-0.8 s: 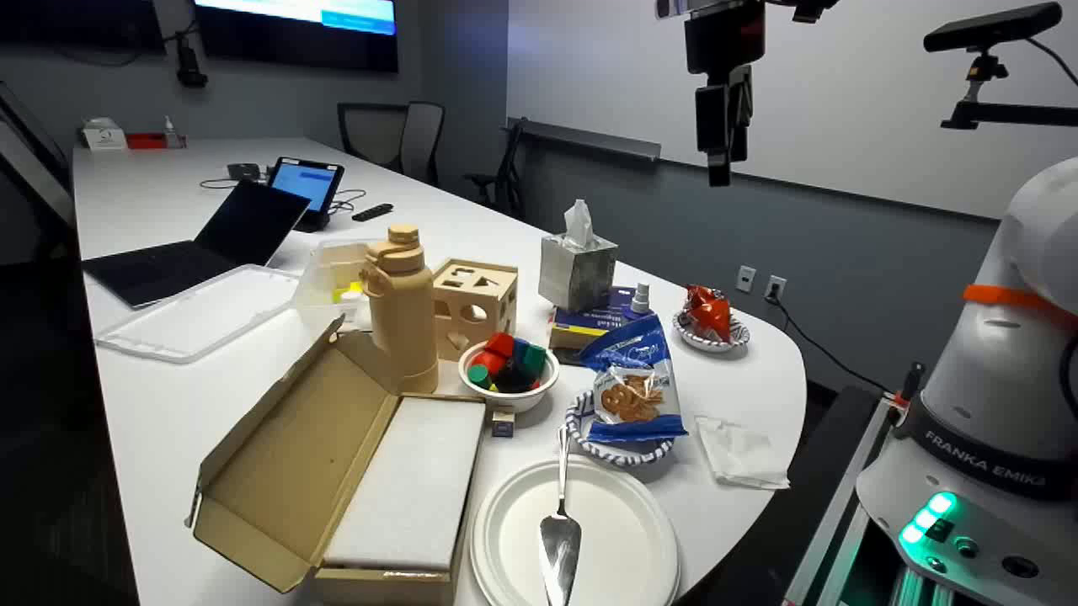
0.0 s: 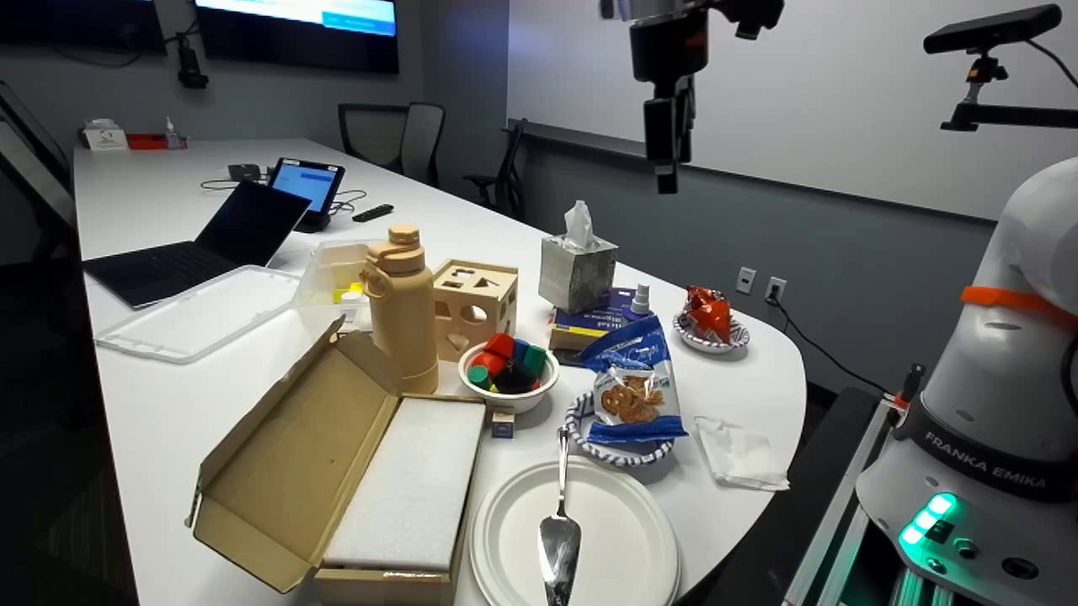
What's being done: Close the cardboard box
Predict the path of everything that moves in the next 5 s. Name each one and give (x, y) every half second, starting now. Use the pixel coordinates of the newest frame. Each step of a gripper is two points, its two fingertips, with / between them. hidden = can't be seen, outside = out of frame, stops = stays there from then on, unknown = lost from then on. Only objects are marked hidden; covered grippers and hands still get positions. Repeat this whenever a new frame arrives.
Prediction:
gripper: (681, 160)/(669, 190) (512, 170)/(501, 210) (345, 242)/(326, 282) (283, 318)/(266, 356) (318, 343)/(303, 376) (301, 330)/(288, 357) (288, 347)/(273, 359) (305, 361)/(288, 362) (312, 362)/(297, 371) (316, 355)/(307, 383) (323, 356)/(315, 385)

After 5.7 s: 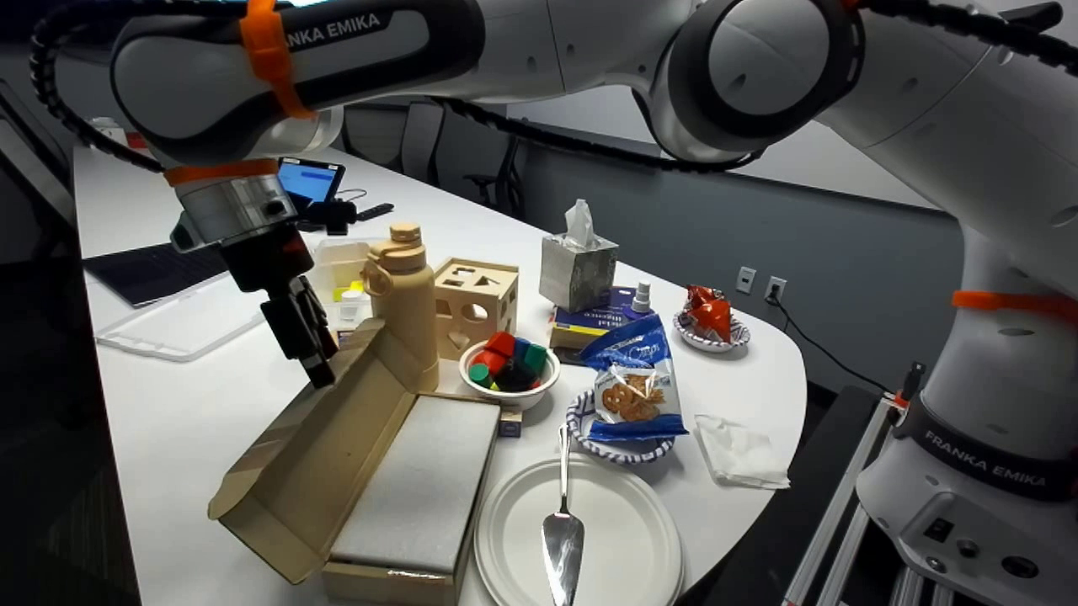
brown cardboard box: (359, 473) (370, 471) (374, 471) (376, 471) (379, 474) (389, 485) (387, 494) (386, 502) stops
gripper: (334, 356)/(331, 381) (347, 351)/(346, 372) (352, 348)/(348, 370) (355, 345)/(347, 372) (361, 351)/(348, 386) (394, 357)/(379, 396) (433, 371)/(422, 411) (455, 410)/(442, 455) (463, 426)/(446, 476) (465, 429)/(447, 480) (470, 433)/(449, 483)

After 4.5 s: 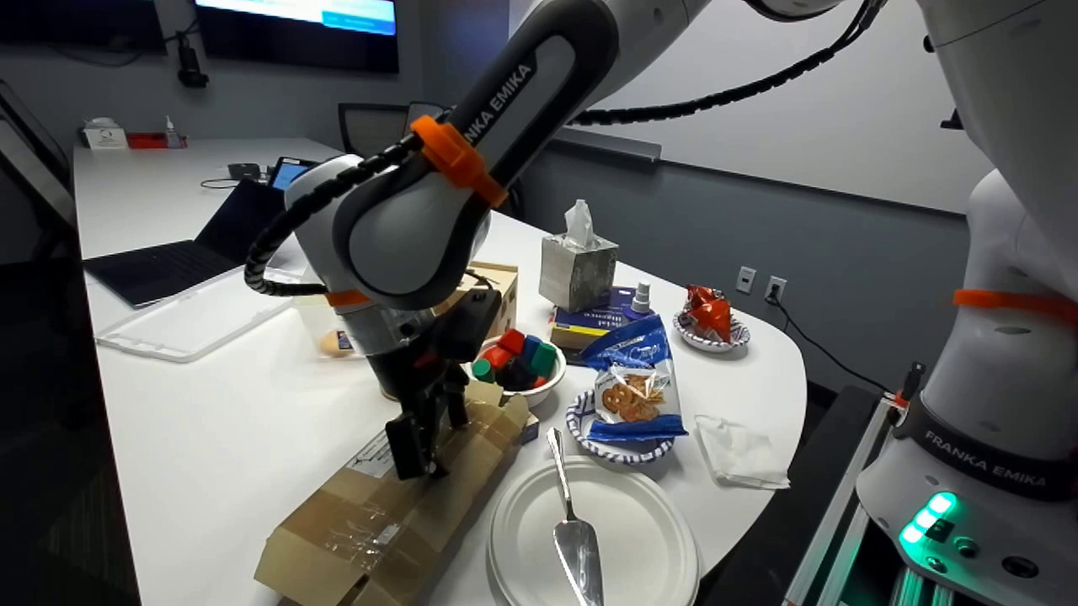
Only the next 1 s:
brown cardboard box: (389, 507) (390, 502) (401, 485)
gripper: (465, 430)/(447, 481) (470, 432)/(449, 483) (470, 400)/(451, 451)

